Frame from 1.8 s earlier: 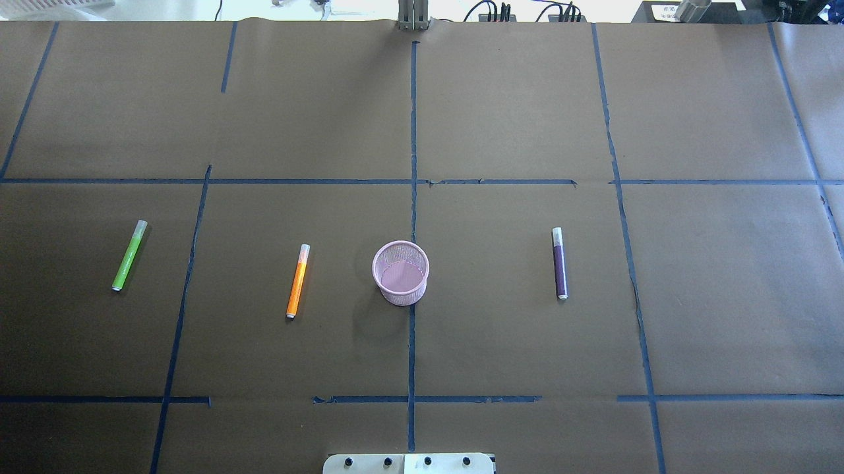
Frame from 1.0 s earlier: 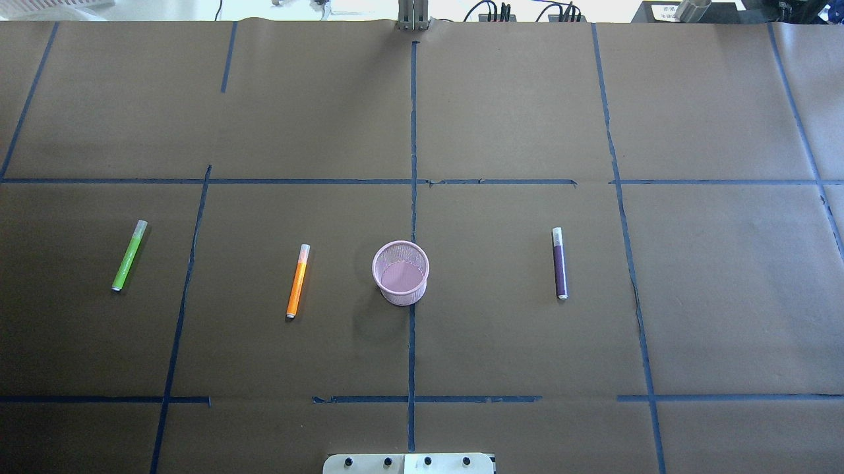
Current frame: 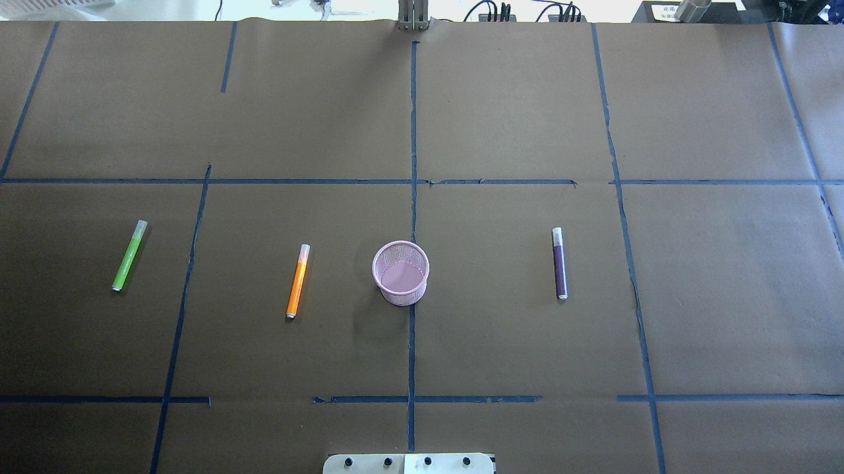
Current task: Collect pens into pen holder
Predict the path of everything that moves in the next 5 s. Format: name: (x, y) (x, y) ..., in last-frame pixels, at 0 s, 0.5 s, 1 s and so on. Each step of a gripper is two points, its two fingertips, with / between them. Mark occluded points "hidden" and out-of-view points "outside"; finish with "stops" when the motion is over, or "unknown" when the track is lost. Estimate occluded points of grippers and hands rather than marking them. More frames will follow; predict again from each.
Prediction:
green marker: (129, 255) (129, 255) (129, 255) (129, 255) (129, 255) (129, 255) (129, 255) (129, 255) (129, 255) (132, 254) (178, 214)
robot's left gripper: outside outside outside outside (32, 205)/(75, 221) (91, 226)/(134, 238) (107, 251)/(150, 261) (108, 257)/(148, 265) (116, 258)/(145, 265) (129, 258)/(137, 261) (171, 225)/(179, 227)

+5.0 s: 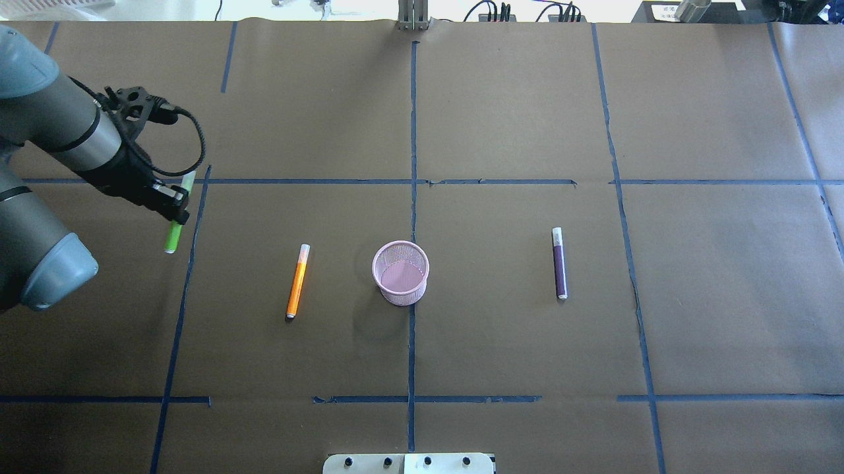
green marker: (181, 212) (268, 201) (337, 210) (385, 236) (399, 257) (398, 264) stops
robot's left gripper: (175, 222)/(184, 225) (277, 203)/(286, 205) (358, 225)/(368, 229) (394, 244)/(404, 247) (397, 246)/(412, 250) (381, 239)/(424, 253) (326, 215)/(365, 230) (233, 201)/(274, 214) (209, 200)/(251, 215) stops

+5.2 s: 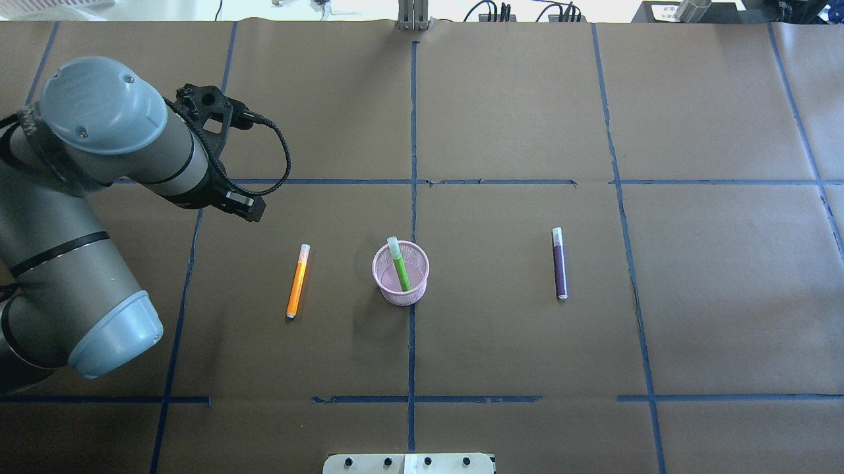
yellow marker: hidden hidden hidden hidden hidden hidden hidden (727, 196) (617, 187) (489, 193) (436, 201)
robot's left gripper: (209, 201)/(252, 216) (209, 200)/(252, 215) (209, 199)/(251, 215) (208, 198)/(251, 214) (208, 198)/(251, 214) (208, 198)/(251, 214) (207, 198)/(250, 213) (210, 202)/(253, 217) (213, 201)/(263, 219) (227, 210)/(278, 232) (238, 226)/(286, 249)
robot's right gripper: outside outside outside outside outside outside outside (761, 205)/(770, 203) (609, 180)/(618, 181) (476, 194)/(487, 195) (425, 201)/(435, 204)

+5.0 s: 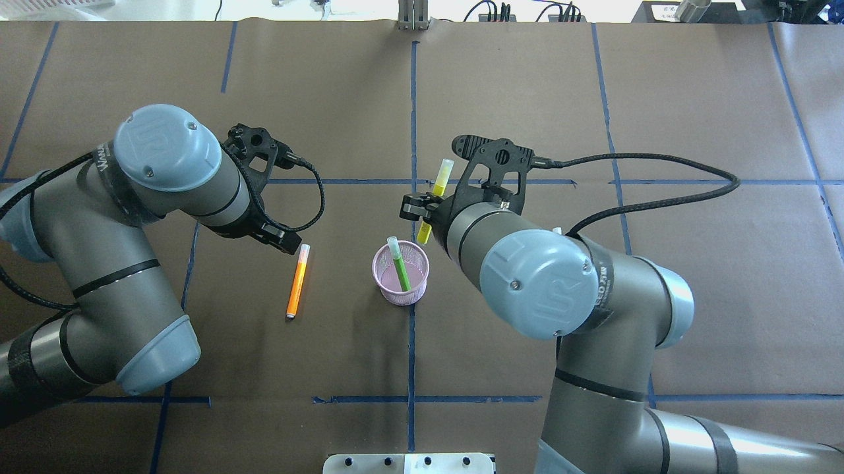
orange marker: (298, 280) (298, 280) (298, 280) (298, 280) (298, 280) (298, 280) (298, 280) (298, 280) (296, 279) (323, 264) (371, 216)
yellow marker: (434, 201) (406, 217) (406, 250) (403, 257) (400, 265) stops
robot's left gripper: (239, 227)/(287, 250) (242, 240)/(291, 261) (244, 243)/(293, 263) (253, 258)/(301, 275) (263, 263)/(310, 277) (268, 267)/(314, 280) (274, 268)/(316, 279) (284, 271)/(312, 279) (295, 274)/(304, 276) (318, 258)/(327, 260) (365, 194)/(376, 193)
robot's right gripper: (423, 202)/(434, 204) (400, 218)/(410, 220) (392, 232)/(418, 236) (383, 226)/(431, 236) (436, 205)/(483, 216) (490, 194)/(536, 203) (509, 197)/(555, 206) (512, 198)/(559, 207) (512, 197)/(558, 206) (519, 191)/(566, 201) (536, 189)/(582, 200)

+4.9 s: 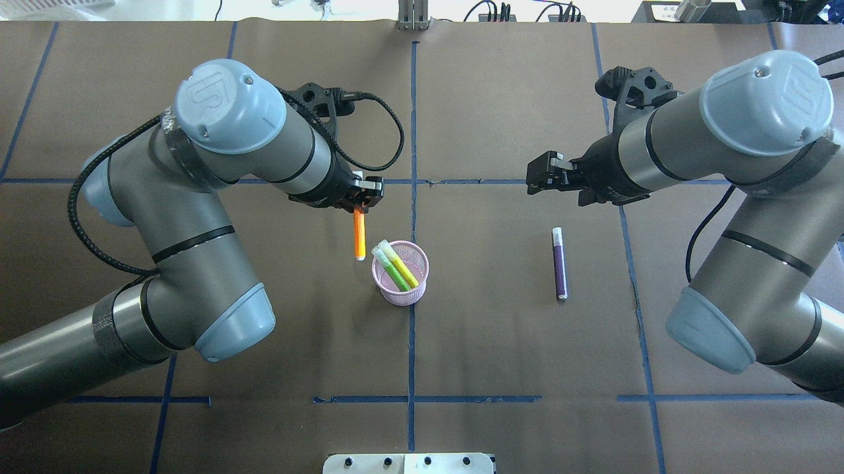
orange marker: (359, 217) (402, 212) (409, 241) (411, 251) (414, 262) stops
purple marker: (559, 263) (559, 263) (559, 263) (559, 263) (559, 263) (559, 263) (559, 263) (559, 263) (559, 263) (562, 263) (539, 257)
robot's left gripper: (353, 213)/(363, 213) (396, 203)/(407, 203) (401, 233)/(411, 234) (390, 239)/(405, 243) (374, 224)/(413, 235) (316, 192)/(357, 199) (260, 195)/(303, 199) (256, 196)/(299, 200) (255, 195)/(300, 199) (253, 195)/(297, 199) (248, 197)/(293, 201)
robot's right gripper: (531, 189)/(577, 200) (540, 190)/(585, 201) (540, 189)/(586, 200) (540, 189)/(586, 200) (541, 194)/(589, 205) (541, 219)/(586, 228) (545, 242)/(585, 248) (539, 256)/(580, 258) (540, 258)/(584, 257) (550, 261)/(574, 260) (547, 253)/(556, 253)

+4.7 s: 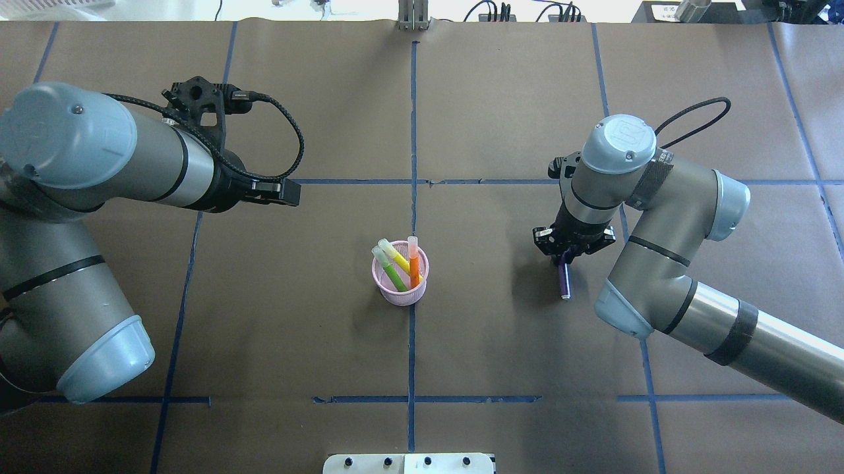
purple marker: (563, 263) (525, 253) (487, 242) (444, 240) (416, 240) (408, 241) (408, 242) (407, 245) (406, 248) (406, 256) (405, 263)
robot's left gripper: (251, 196)/(296, 200) (247, 198)/(291, 202) (243, 199)/(287, 204) (244, 202)/(288, 207) (245, 202)/(289, 209) (245, 200)/(288, 208) (245, 200)/(289, 208) (244, 201)/(288, 209) (245, 202)/(288, 209) (244, 202)/(287, 210) (203, 193)/(242, 209)
robot's right gripper: (554, 261)/(568, 261) (534, 246)/(544, 246) (482, 238)/(493, 238) (434, 235)/(445, 235) (410, 230)/(421, 231) (401, 233)/(412, 234) (403, 232)/(414, 232) (405, 236)/(416, 237) (400, 238)/(411, 238) (374, 239)/(426, 241) (412, 206)/(467, 212)

